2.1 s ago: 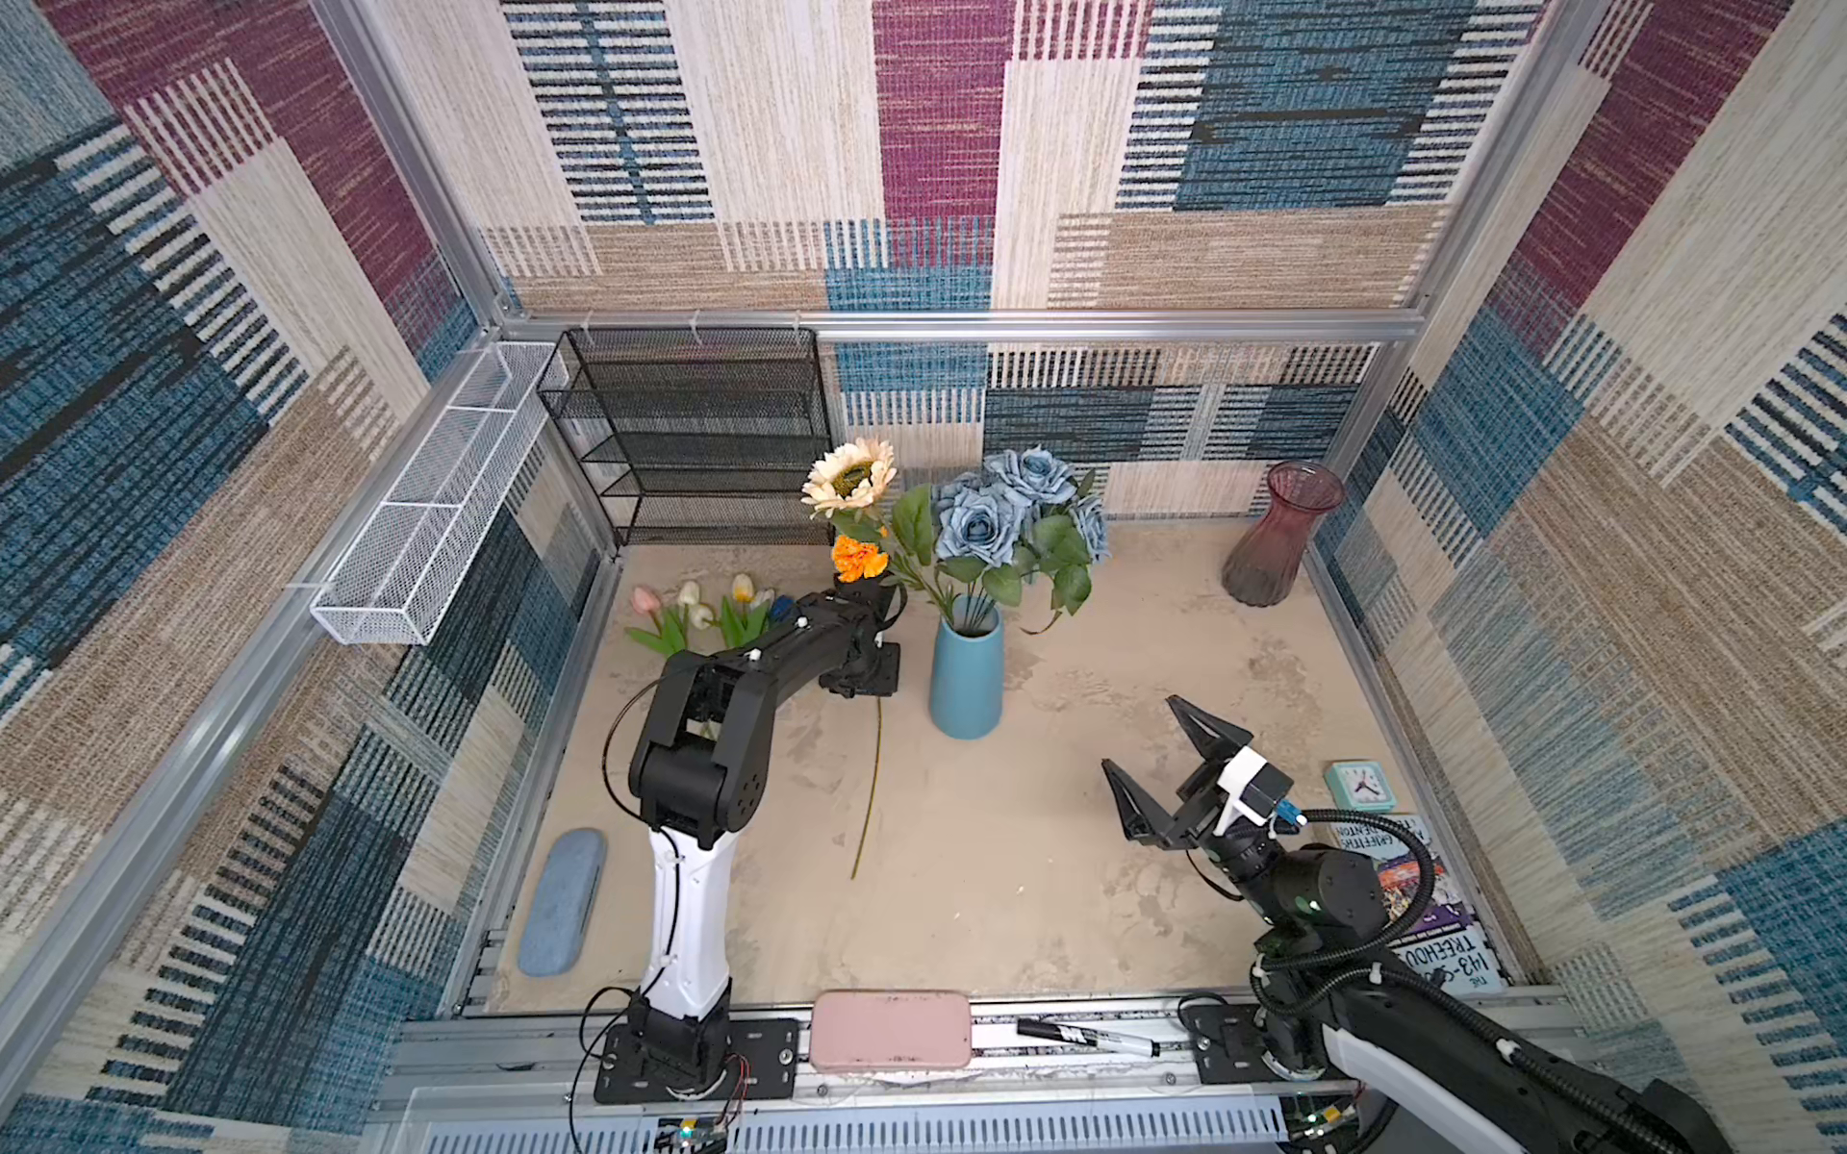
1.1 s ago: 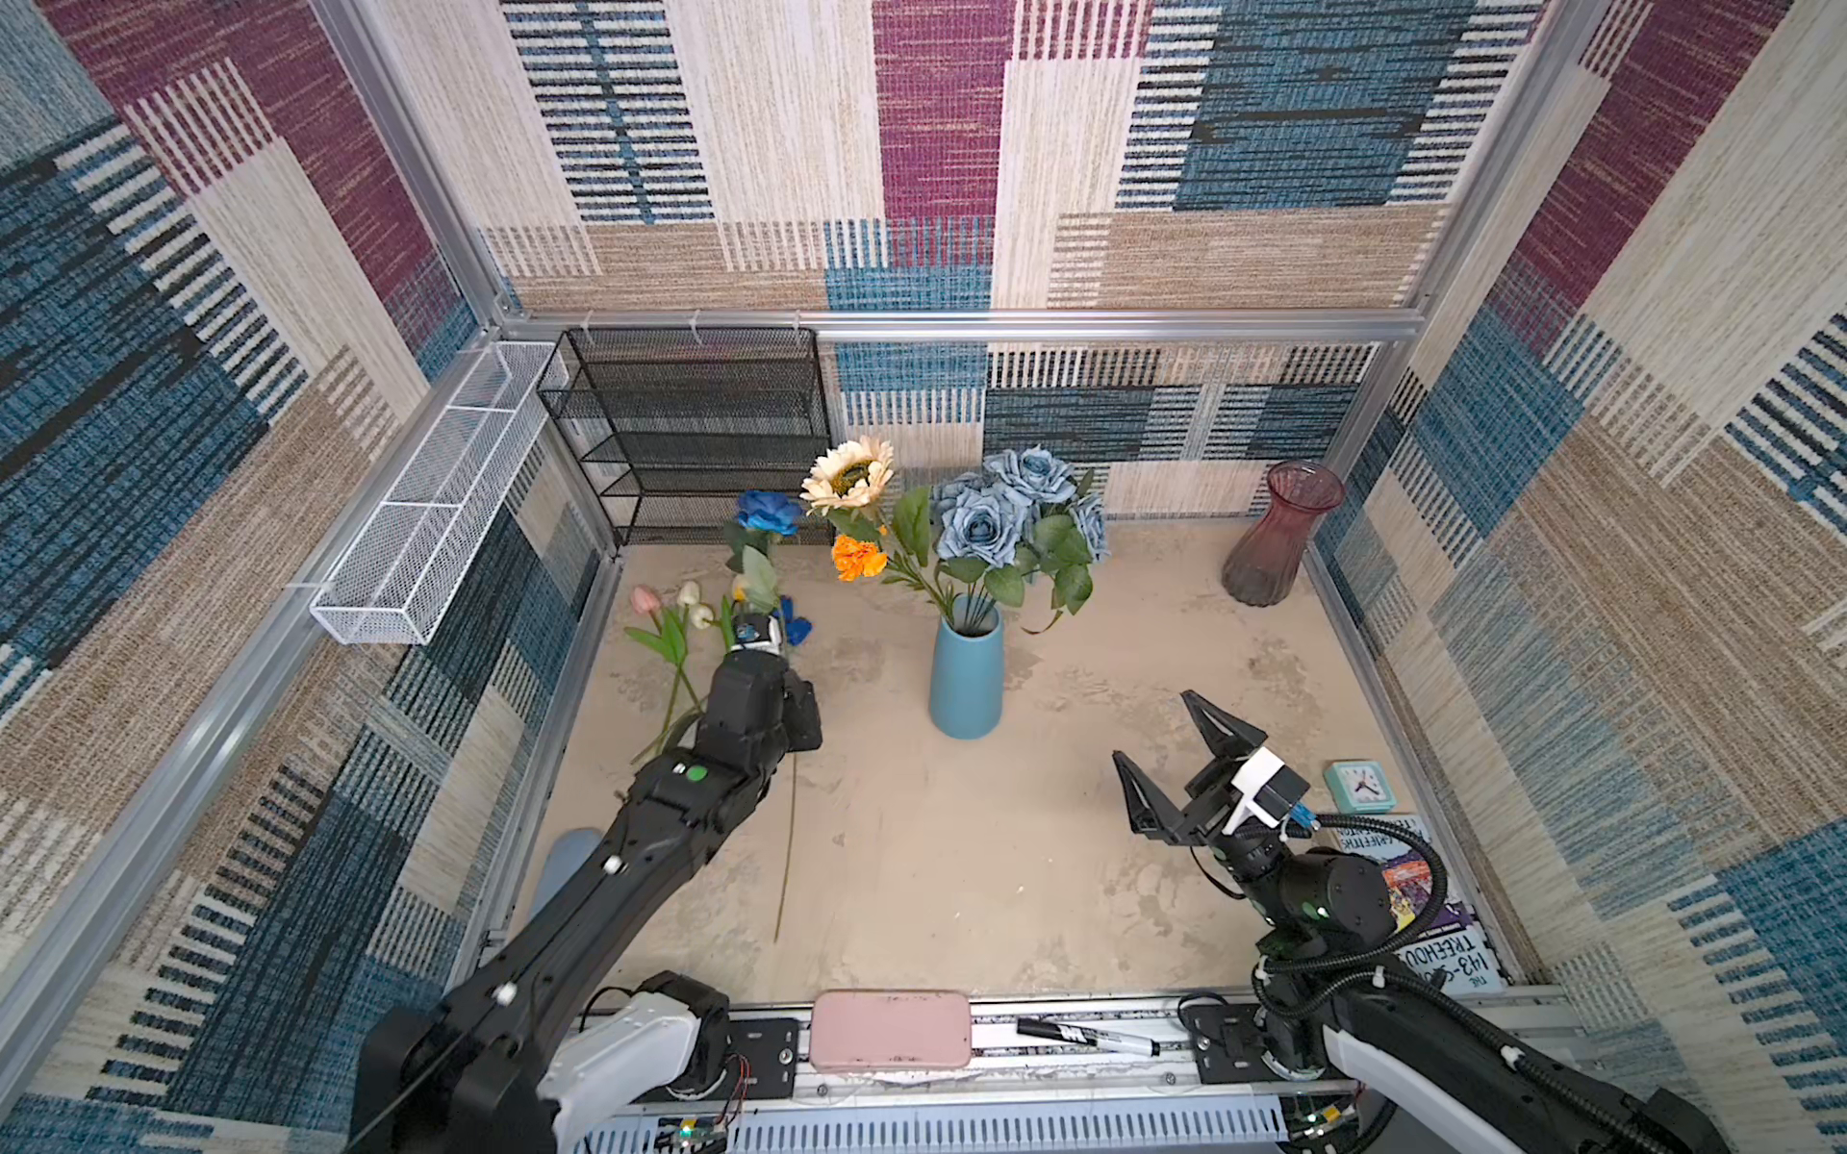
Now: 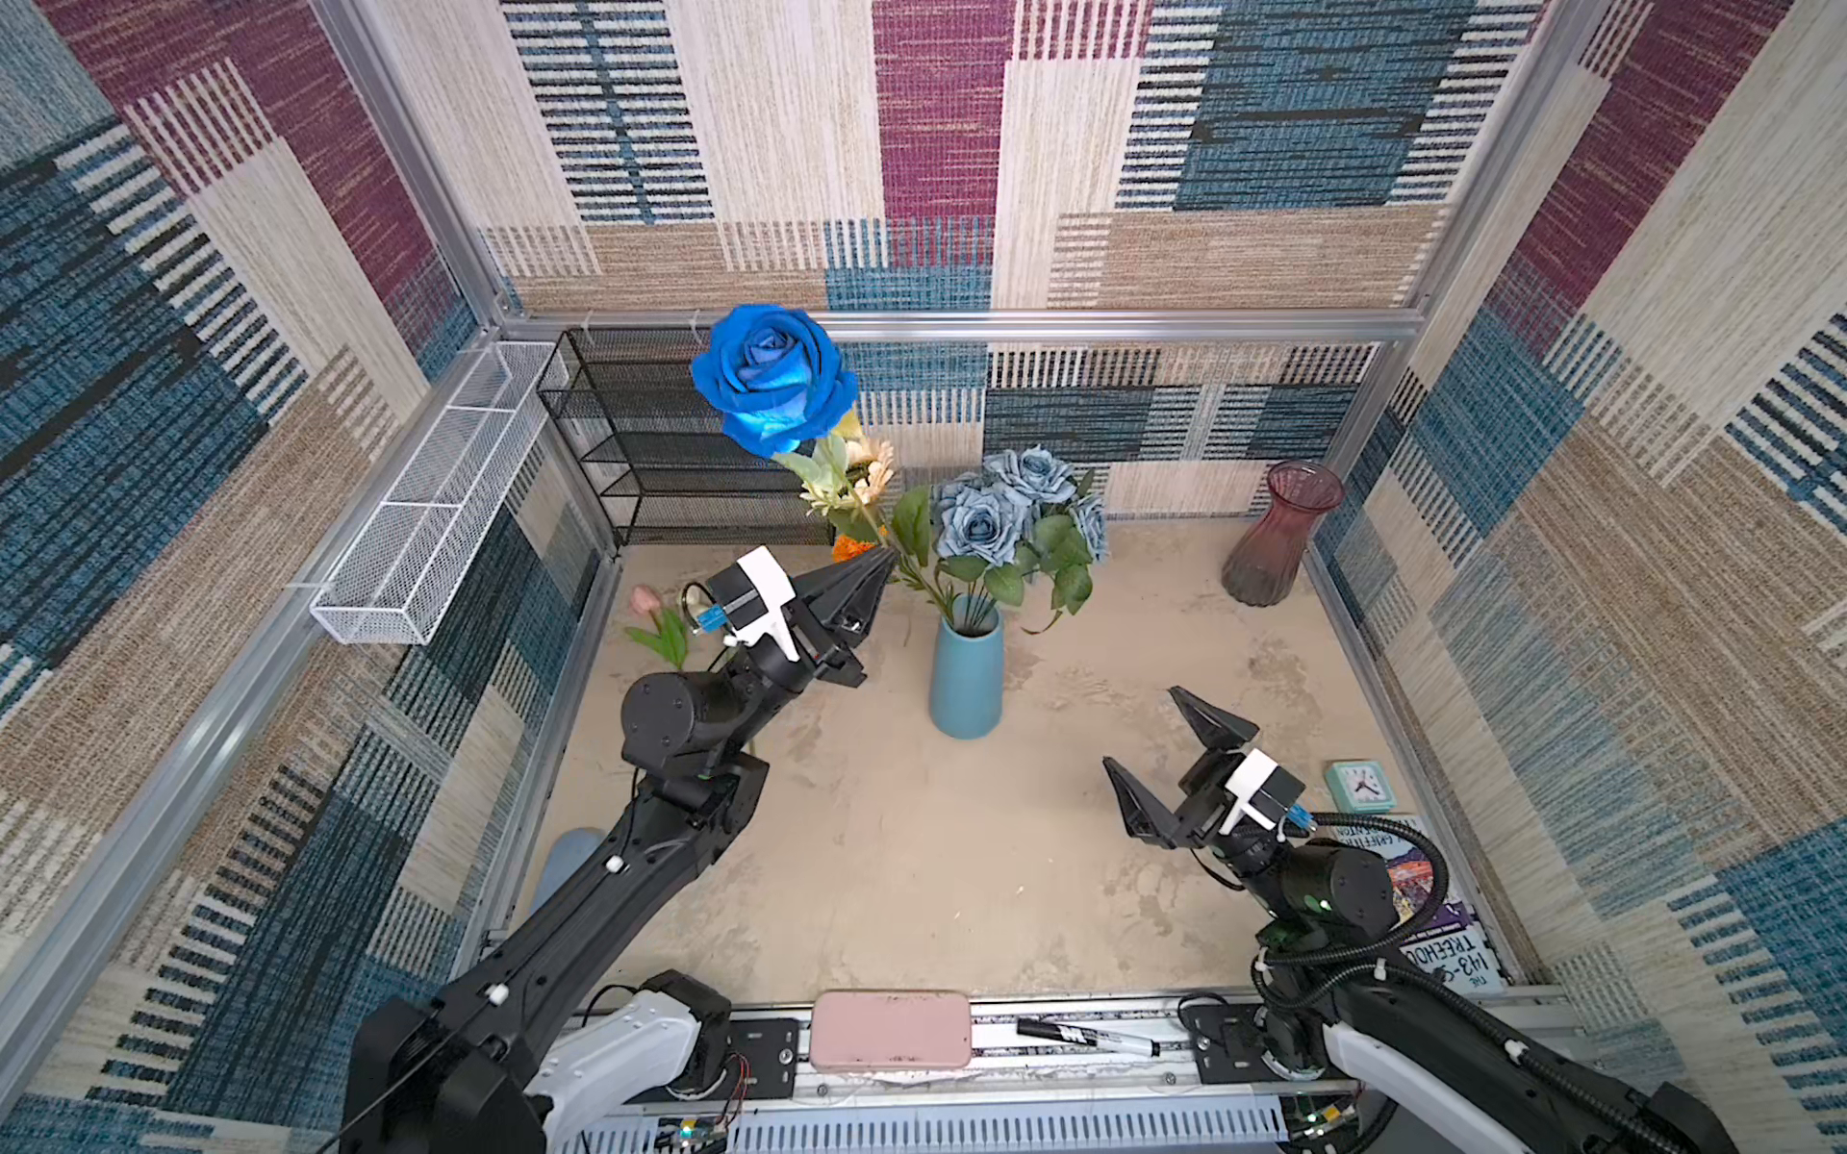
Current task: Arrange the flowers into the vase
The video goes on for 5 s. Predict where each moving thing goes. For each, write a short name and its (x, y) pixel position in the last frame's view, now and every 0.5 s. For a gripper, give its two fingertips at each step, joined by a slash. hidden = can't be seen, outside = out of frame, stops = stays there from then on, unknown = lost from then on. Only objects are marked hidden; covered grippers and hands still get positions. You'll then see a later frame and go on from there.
bright blue rose: (814, 459) (810, 428) (838, 425) (888, 443) (919, 476) (939, 490) (952, 512) (936, 559) (939, 575) (959, 609) (1015, 621)
robot's left gripper: (891, 545)/(894, 549) (911, 496)/(914, 499) (930, 521)/(932, 524) (946, 551)/(949, 553) (946, 581)/(949, 583) (958, 581)/(961, 583) (966, 602)/(968, 604) (961, 574)/(978, 585) (932, 582)/(974, 613) (901, 618)/(967, 670) (877, 672)/(942, 721)
robot's right gripper: (1108, 758)/(1171, 691) (1116, 755)/(1184, 690) (1114, 755)/(1182, 690) (1107, 744)/(1174, 684) (1091, 724)/(1157, 669) (1081, 713)/(1144, 660) (1066, 705)/(1127, 652) (1042, 689)/(1100, 638) (1013, 701)/(1062, 647) (978, 682)/(1024, 629) (949, 659)/(995, 610)

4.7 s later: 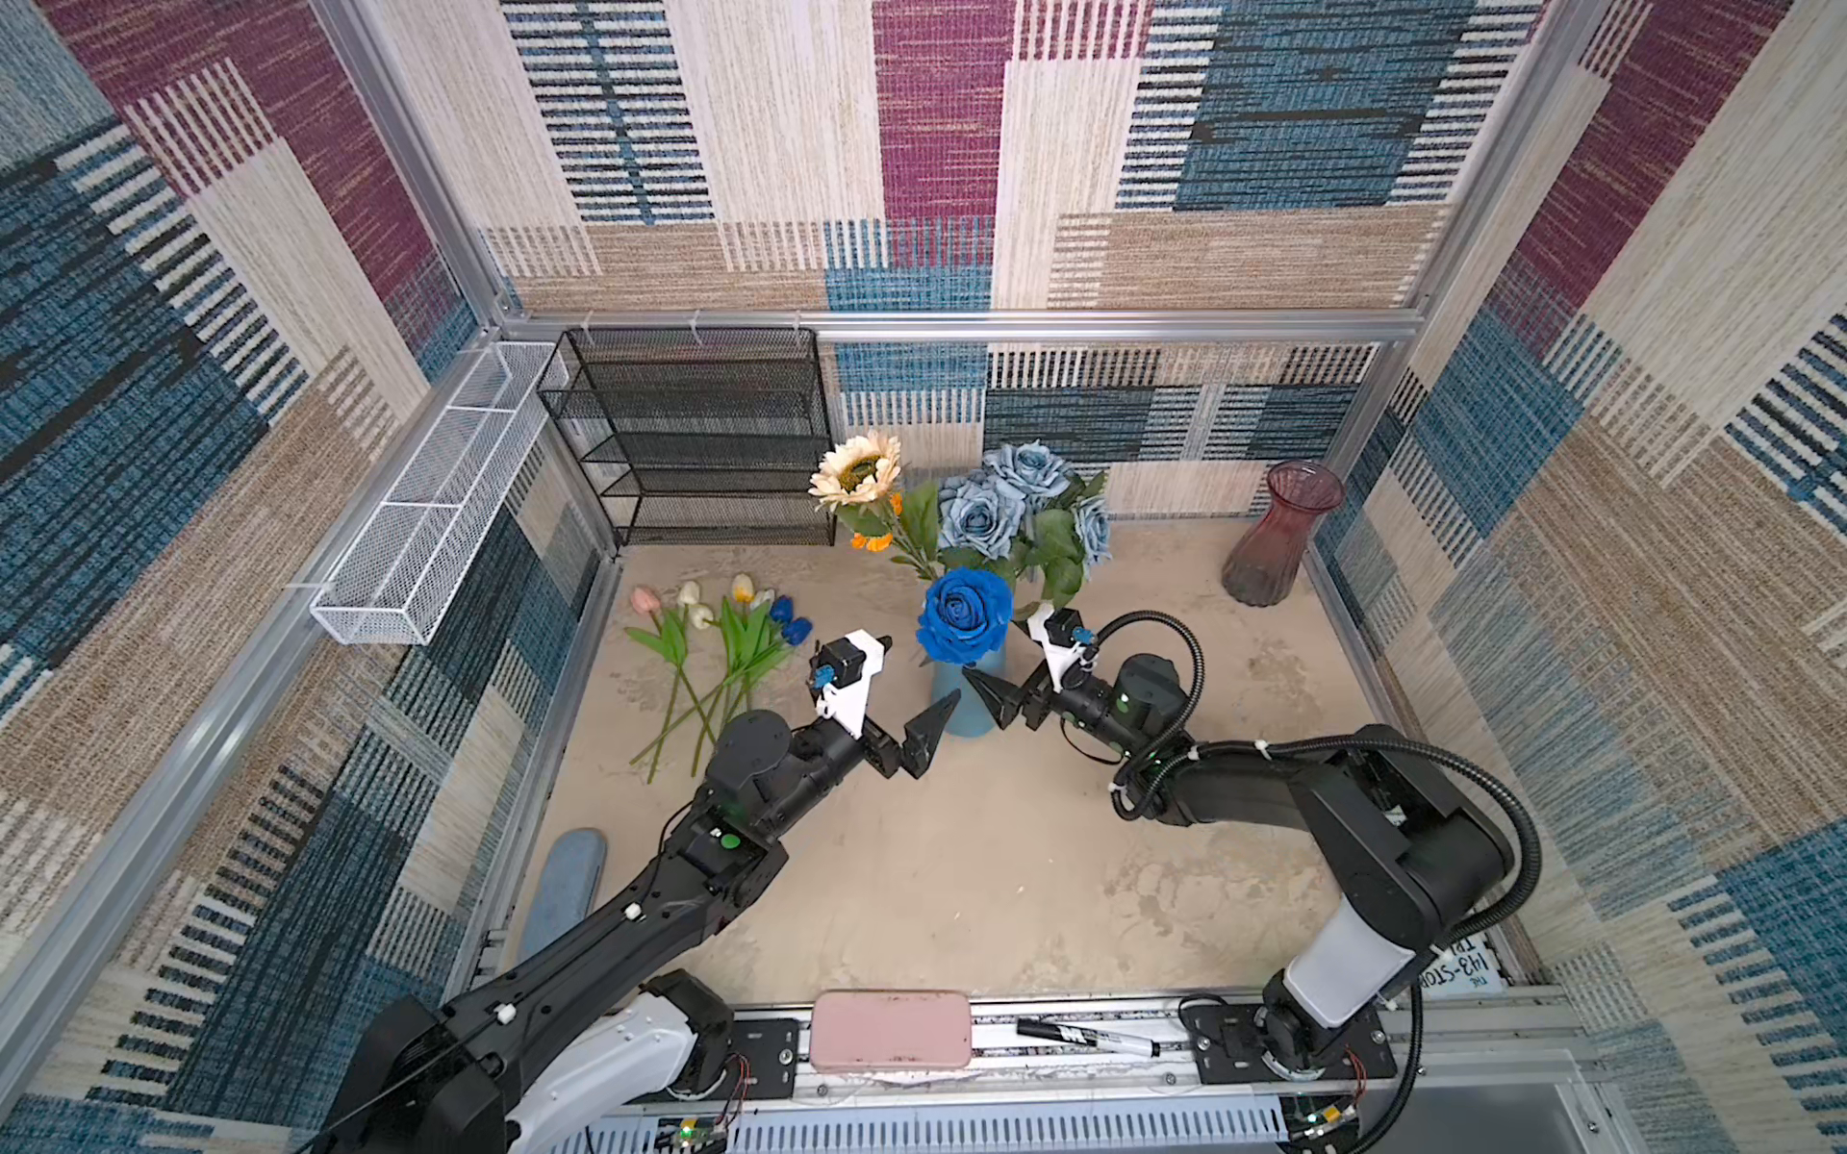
bright blue rose: (967, 623) (1048, 620) (1041, 609) (1030, 590) (999, 542) (986, 505) (996, 468) (1001, 430) stops
blue ceramic vase: (967, 672) (967, 672) (967, 666) (965, 646) (955, 574) (950, 531) stops
cream sunflower: (880, 511) (880, 511) (875, 506) (870, 495) (862, 460) (859, 435) (865, 411) (869, 384) stops
grey-blue rose bunch: (1010, 531) (1010, 531) (1004, 524) (995, 507) (975, 448) (964, 411) stops
robot's left gripper: (891, 641)/(957, 693) (873, 674)/(939, 723) (869, 676)/(937, 721) (853, 674)/(924, 717) (840, 680)/(913, 722) (837, 681)/(911, 721) (843, 677)/(916, 717) (843, 668)/(916, 708) (855, 650)/(928, 693) (897, 636)/(963, 683) (901, 643)/(966, 690)
robot's right gripper: (965, 668)/(1012, 617) (943, 654)/(989, 606) (941, 645)/(979, 605) (942, 629)/(975, 585) (939, 551)/(960, 504) (925, 523)/(944, 479) (926, 516)/(955, 468) (941, 503)/(972, 458) (1000, 523)/(1042, 483) (1241, 530)/(1313, 519) (1281, 535)/(1352, 525)

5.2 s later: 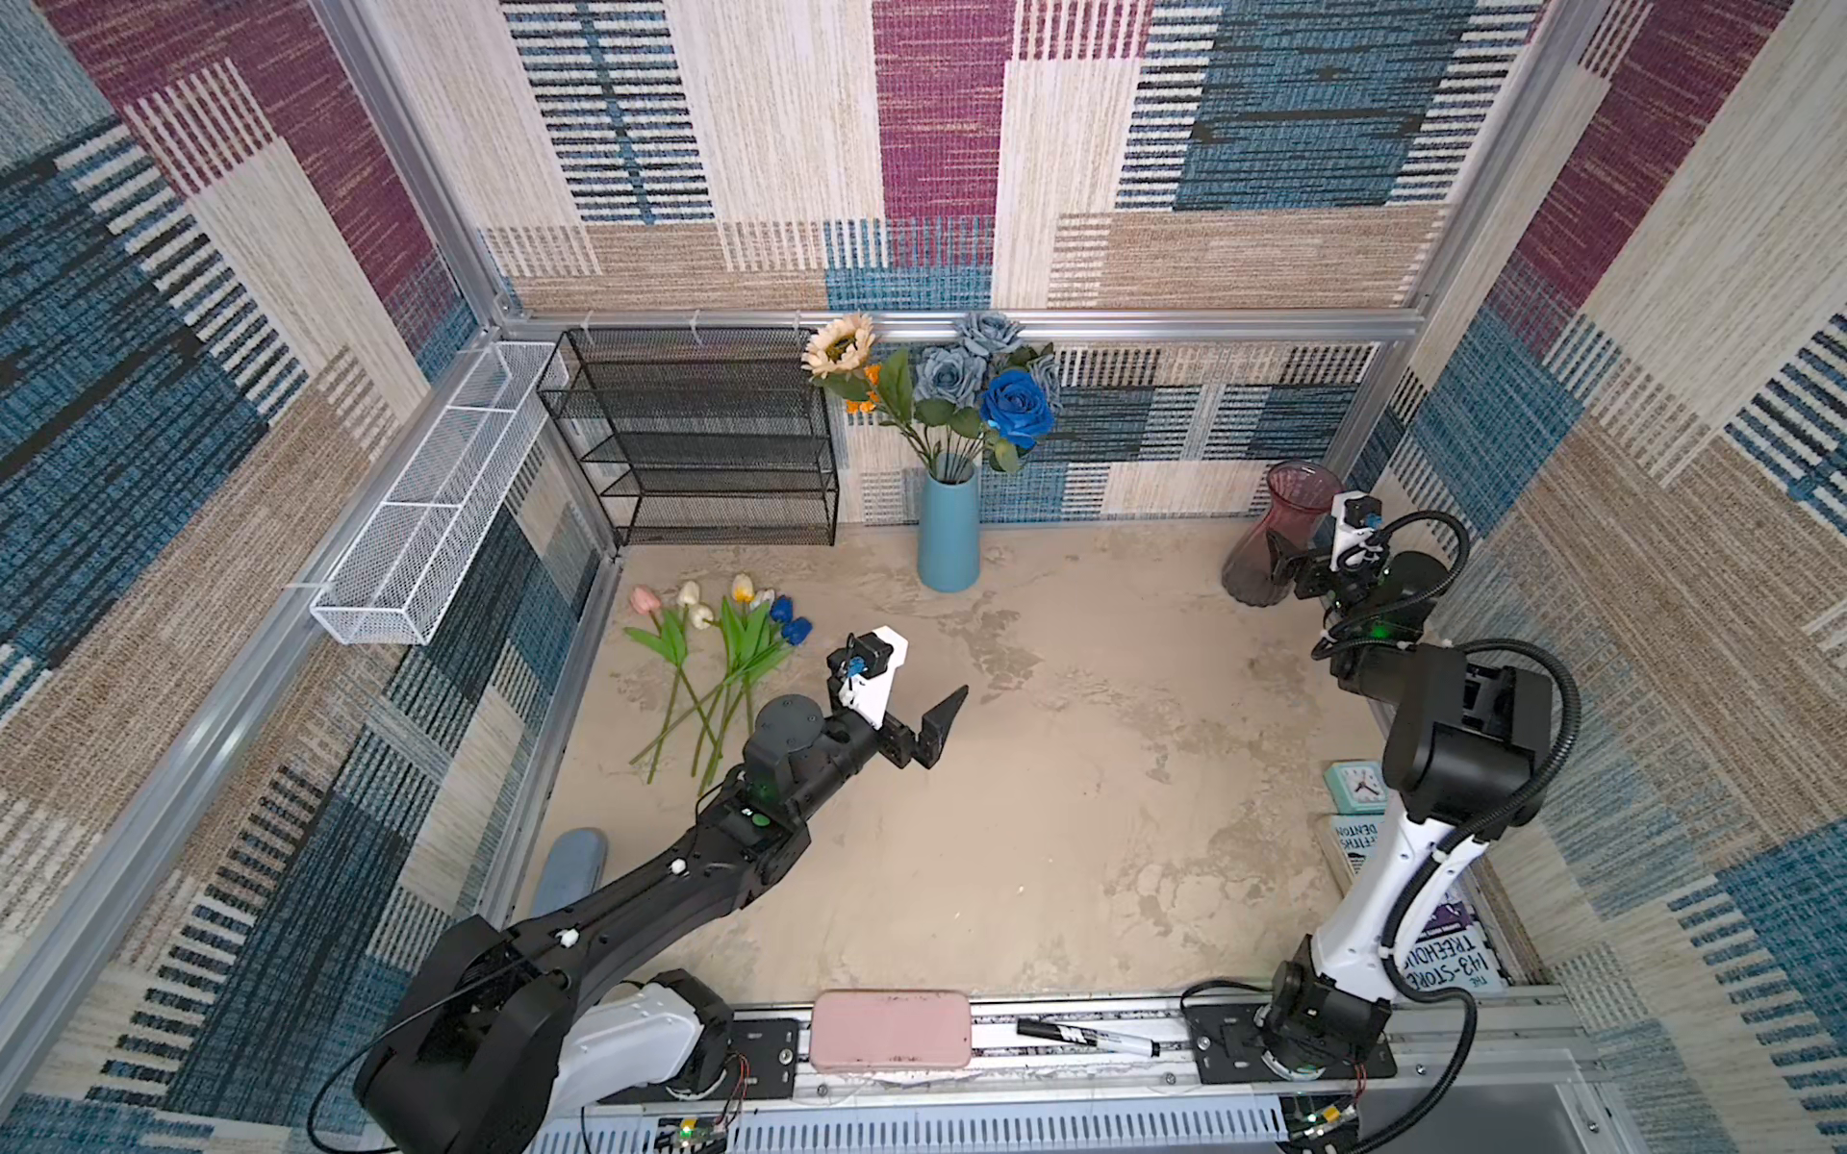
red glass vase: (1278, 534) (1278, 534) (1283, 529) (1284, 526) (1209, 578) (1115, 644) (1036, 709) (988, 737) (971, 737) stops
robot's left gripper: (899, 642)/(965, 689) (894, 637)/(961, 682) (897, 632)/(964, 677) (895, 634)/(962, 679) (886, 633)/(955, 676) (832, 641)/(911, 666) (772, 665)/(853, 672) (781, 675)/(855, 678) (782, 668)/(858, 670) (750, 644)/(827, 641) (728, 634)/(779, 630)
robot's right gripper: (1272, 529)/(1340, 515) (1270, 504)/(1335, 486) (1264, 495)/(1319, 476) (1265, 495)/(1304, 480) (1236, 518)/(1271, 501) (1094, 605)/(1123, 567) (998, 715)/(1015, 667) (952, 749)/(963, 699) (940, 744)/(958, 678) (957, 764)/(981, 689) (1029, 759)/(1074, 683)

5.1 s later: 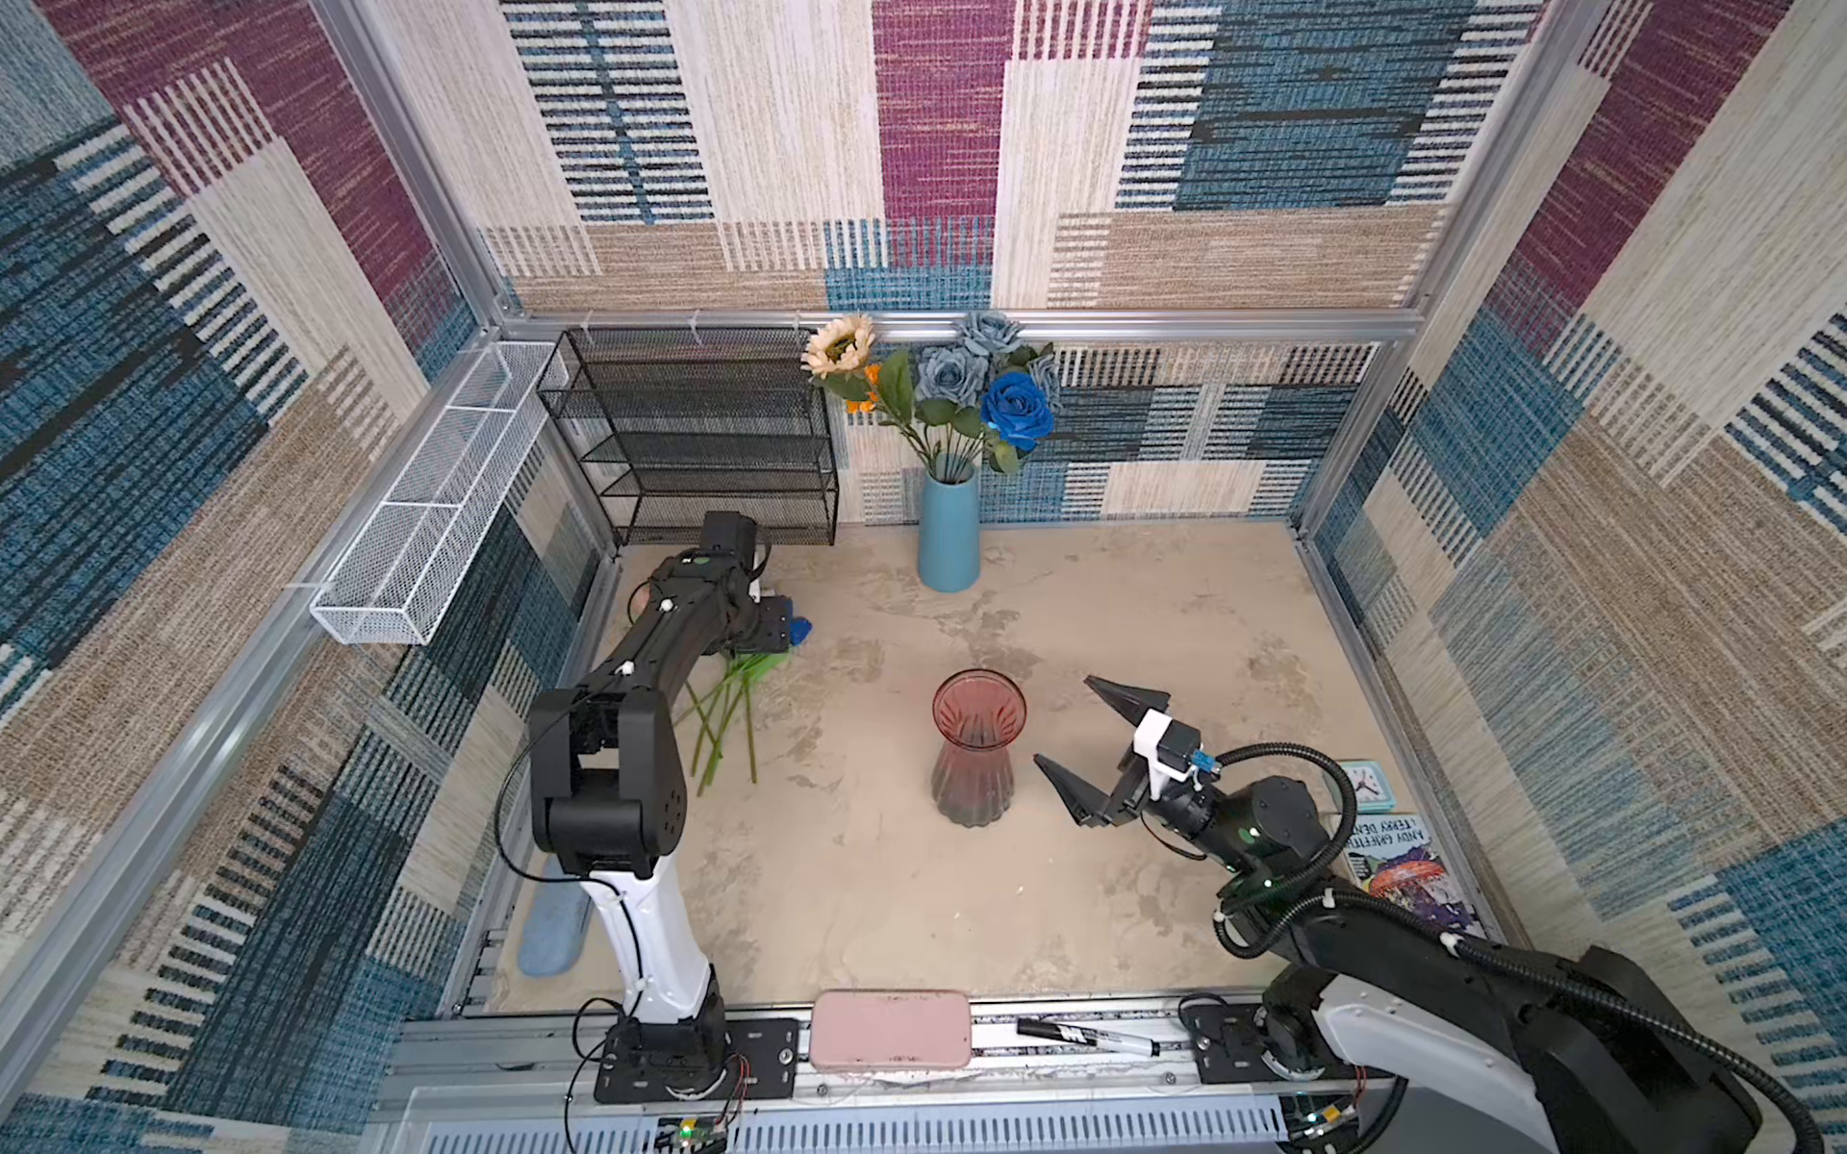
blue tulip: (756, 669) (756, 669) (756, 669) (753, 666) (753, 666) (756, 667) (766, 669) (761, 666) (755, 663) (757, 651) (801, 601)
robot's left gripper: (727, 641)/(779, 640) (685, 689)/(738, 701) (692, 701)/(725, 712) (709, 698)/(711, 698) (720, 687)/(744, 694) (701, 707)/(734, 716) (725, 706)/(726, 706) (706, 699)/(734, 704) (726, 723)/(741, 727) (752, 708)/(754, 709) (796, 656)/(798, 656)

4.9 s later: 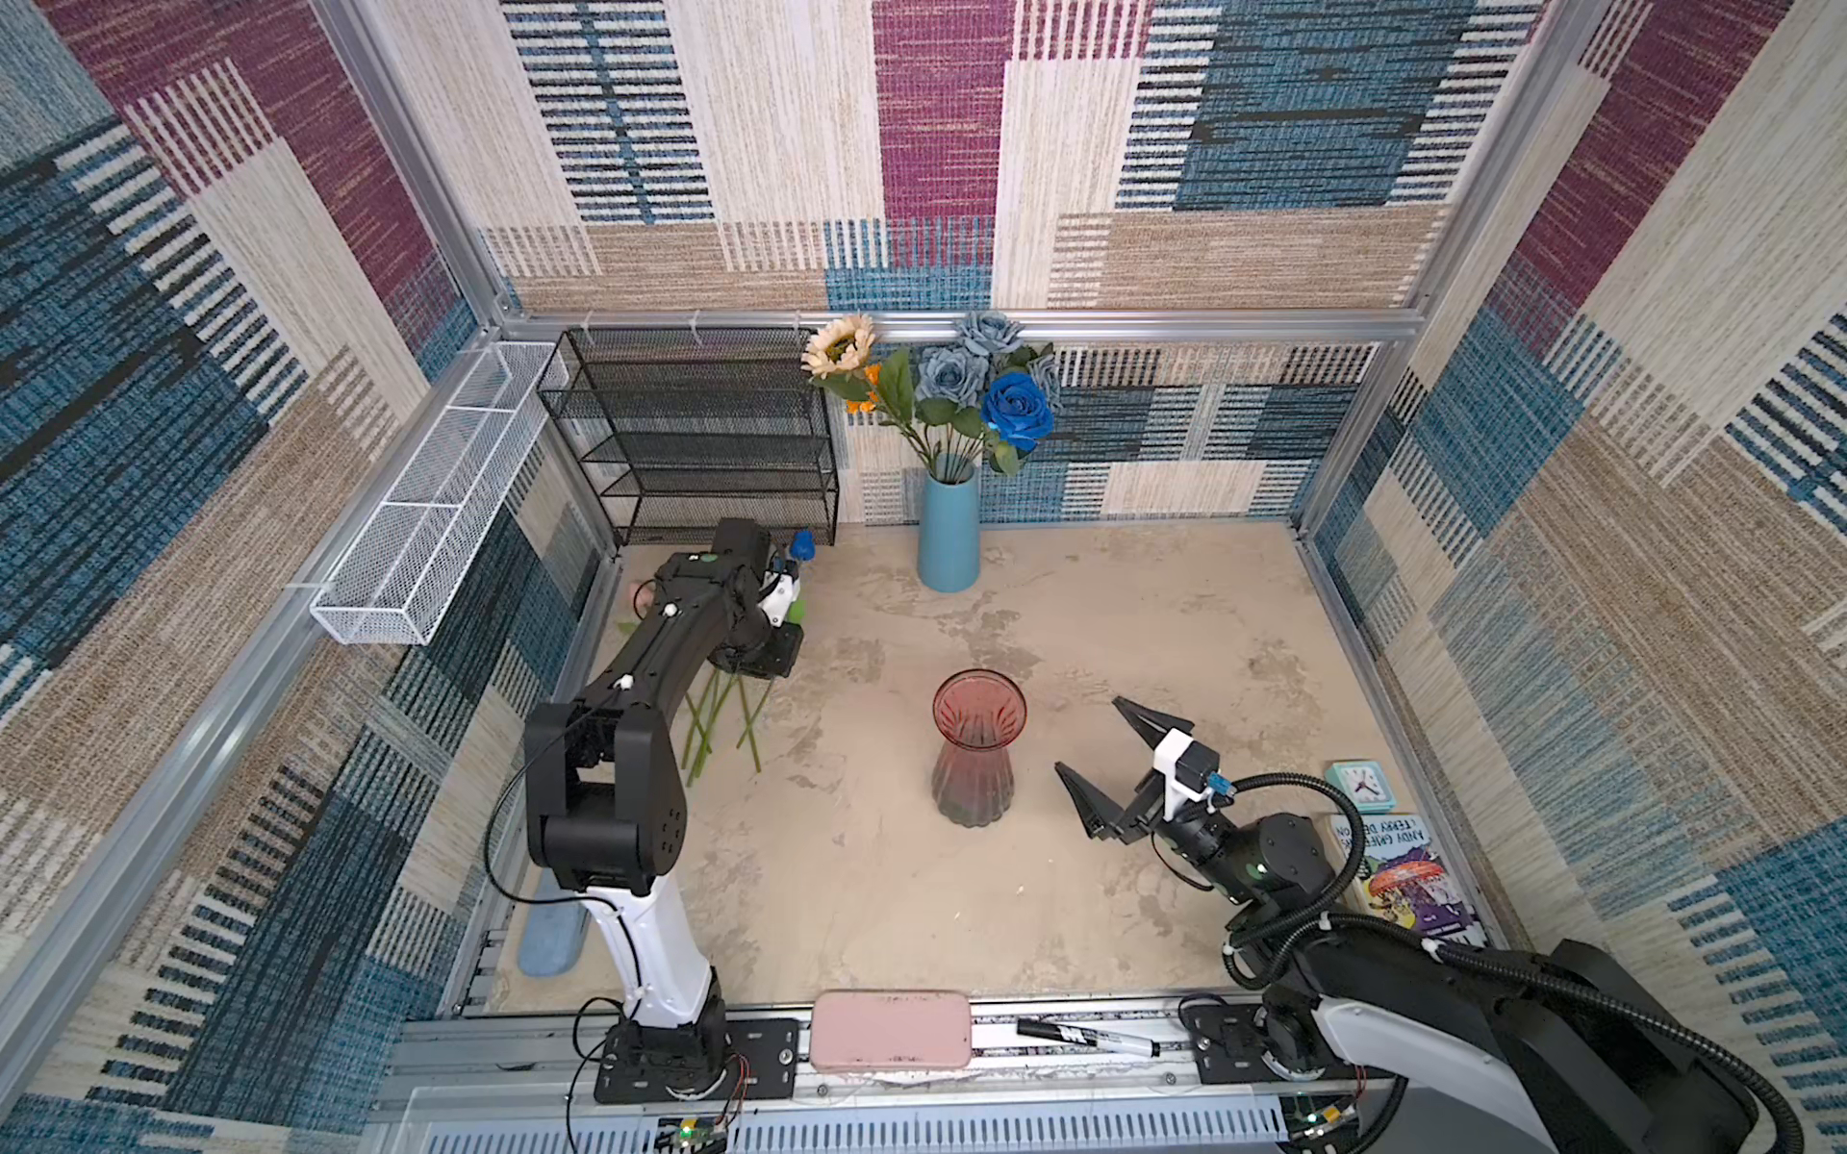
blue tulip: (785, 615) (863, 548) (916, 576) (969, 603) (983, 658) (976, 689) stops
white tulip: hidden (670, 658) (670, 658) (670, 658) (670, 658) (670, 658) (670, 658) (670, 658) (670, 658) (672, 660) (731, 615)
robot's left gripper: (778, 670)/(780, 671) (870, 629)/(872, 630) (976, 611)/(978, 613) (994, 672)/(996, 674) (977, 685)/(993, 702) (934, 676)/(968, 707) (765, 629)/(809, 632) (664, 678)/(693, 671) (654, 707)/(684, 703) (669, 706)/(671, 706) (687, 674)/(689, 674)

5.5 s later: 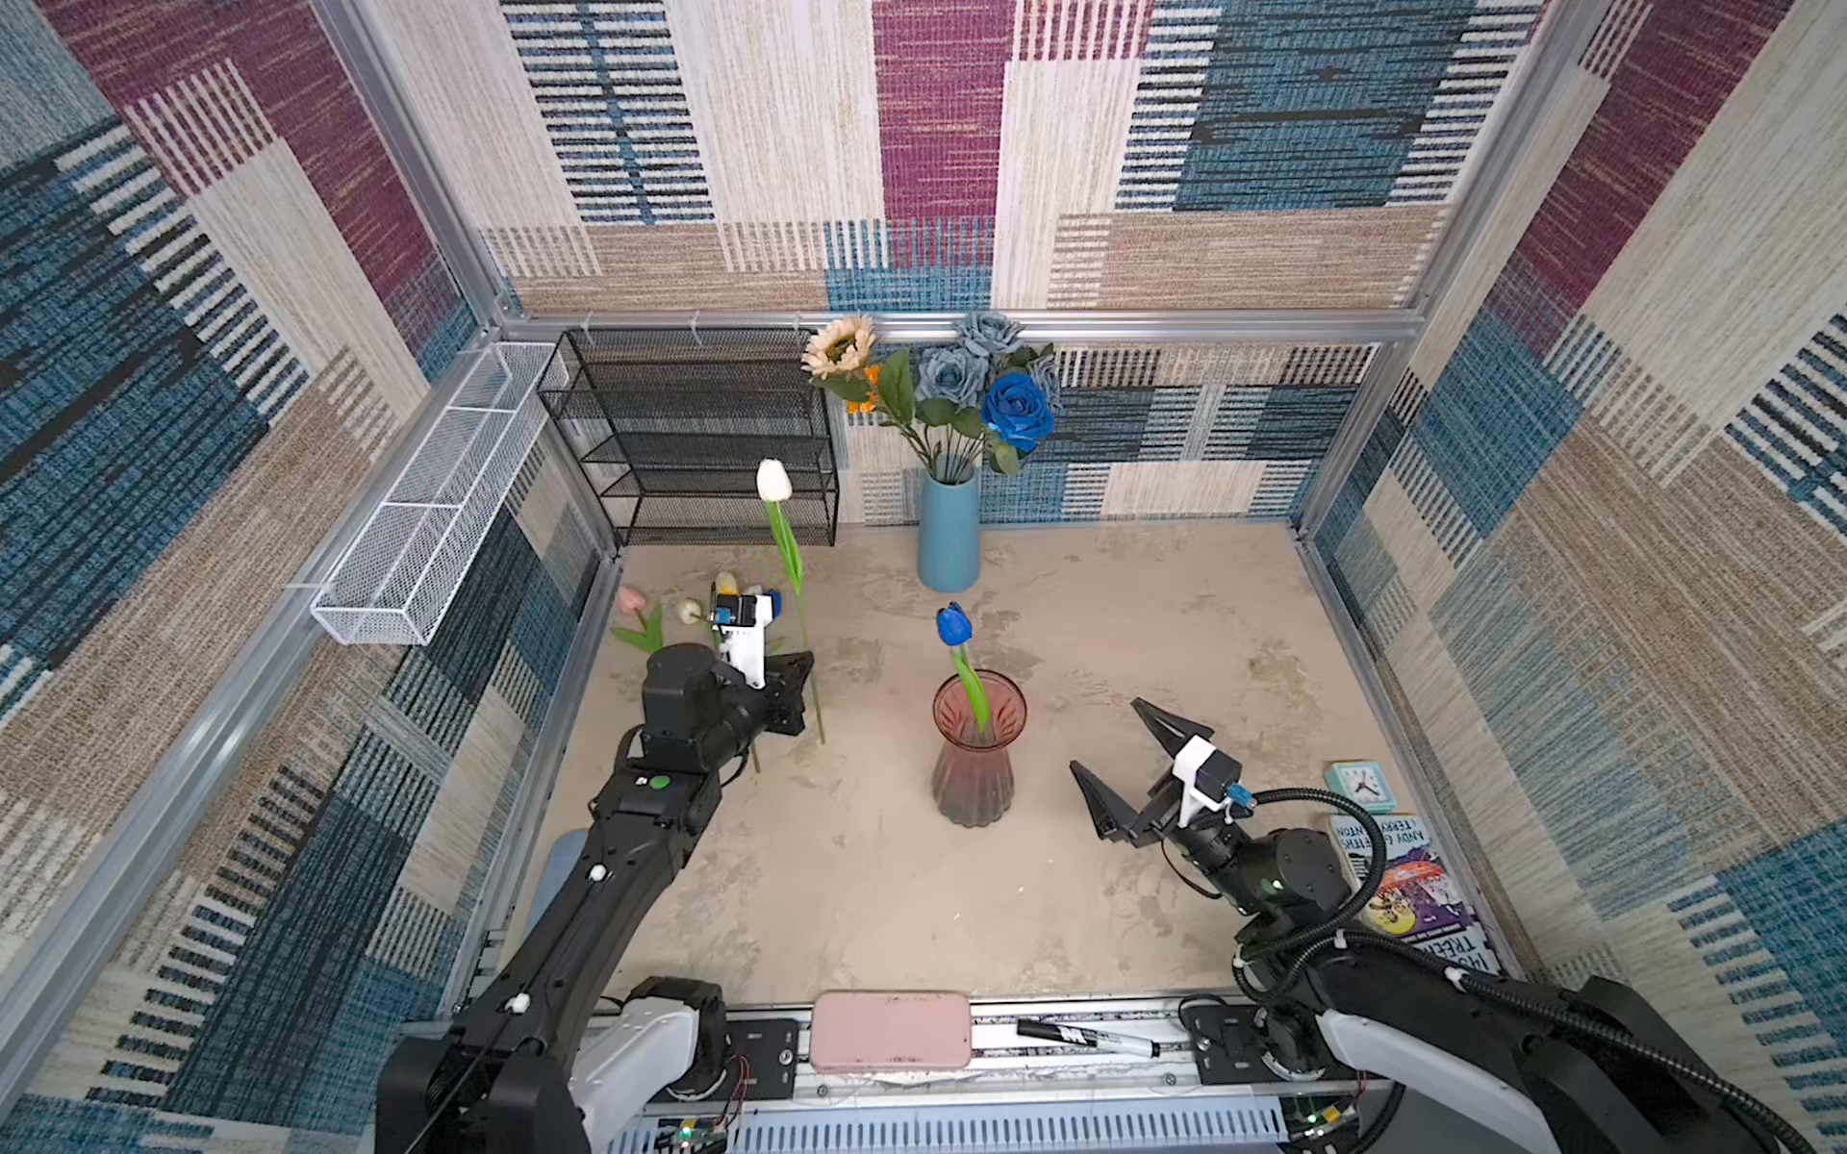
white tulip: (794, 565) (884, 553) (957, 565) (979, 594) (961, 642) (944, 684) stops
robot's left gripper: (807, 656)/(808, 657) (893, 633)/(895, 634) (970, 639)/(972, 641) (973, 676)/(975, 678) (960, 676)/(967, 683) (955, 673)/(967, 686) (910, 669)/(961, 719) (800, 695)/(875, 729) (673, 645)/(726, 638) (656, 678)/(694, 670) (668, 687)/(686, 682)

